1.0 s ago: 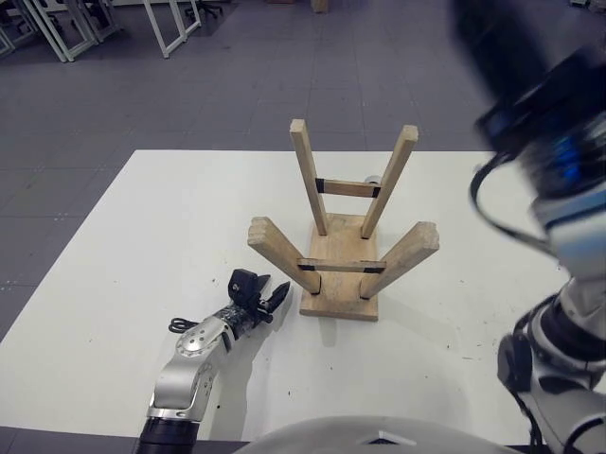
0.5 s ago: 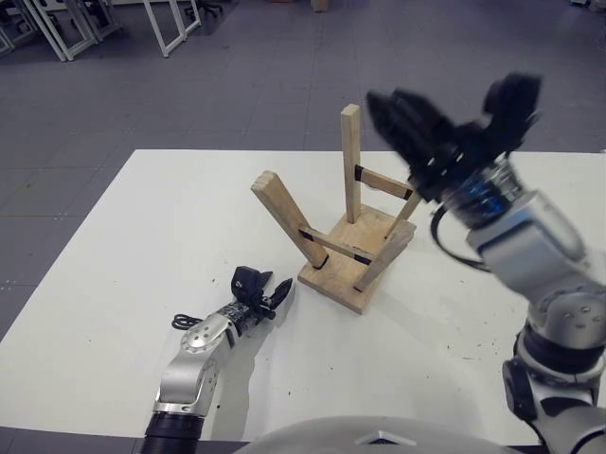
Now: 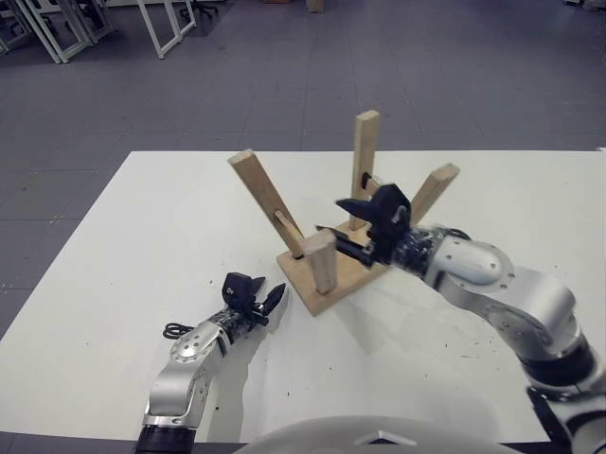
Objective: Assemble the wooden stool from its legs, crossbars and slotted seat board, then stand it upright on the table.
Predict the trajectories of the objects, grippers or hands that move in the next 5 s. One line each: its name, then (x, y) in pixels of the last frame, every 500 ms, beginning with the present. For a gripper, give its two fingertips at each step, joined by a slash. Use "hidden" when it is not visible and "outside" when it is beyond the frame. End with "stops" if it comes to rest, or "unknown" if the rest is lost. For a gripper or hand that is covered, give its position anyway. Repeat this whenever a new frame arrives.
wooden stool: (341, 230) (350, 226) (351, 235) (348, 252) (345, 269) (366, 259) (370, 257) (370, 256) (370, 257) (364, 254) (356, 246)
left gripper: (266, 277)/(286, 283) (258, 270)/(273, 287) (262, 255)/(274, 270) (274, 236)/(283, 239) (286, 218)/(293, 208) (266, 204)/(270, 190) (263, 225)/(266, 217) (265, 252)/(265, 250) (287, 252)/(291, 276) (295, 259)/(298, 287) (288, 259)/(289, 274)
right gripper: (335, 201)/(315, 226) (399, 258)/(387, 286) (414, 267)/(408, 286) (398, 243)/(396, 247) (382, 219)/(384, 208) (418, 209)/(418, 195) (440, 218)/(437, 200) (444, 238)/(443, 231) (424, 278)/(415, 306) (417, 288)/(407, 320) (419, 273)/(413, 289)

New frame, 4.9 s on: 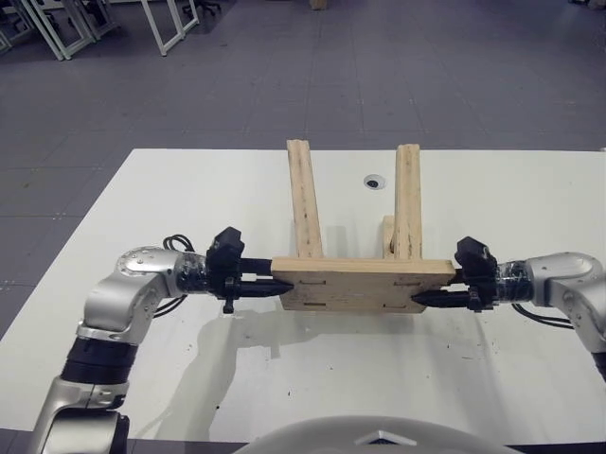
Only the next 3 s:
wooden stool: (358, 250) (348, 232) (344, 222) (339, 220) stops
left gripper: (294, 270)/(294, 287) (264, 216)/(266, 224) (282, 193)/(294, 170) (271, 203)/(278, 166) (247, 195)/(243, 163) (234, 192)/(244, 180) (234, 196)/(264, 199)
right gripper: (418, 279)/(410, 298) (426, 247)/(423, 254) (423, 197)/(414, 173) (419, 208)/(422, 162) (429, 209)/(444, 160) (427, 209)/(463, 186) (418, 212)/(470, 210)

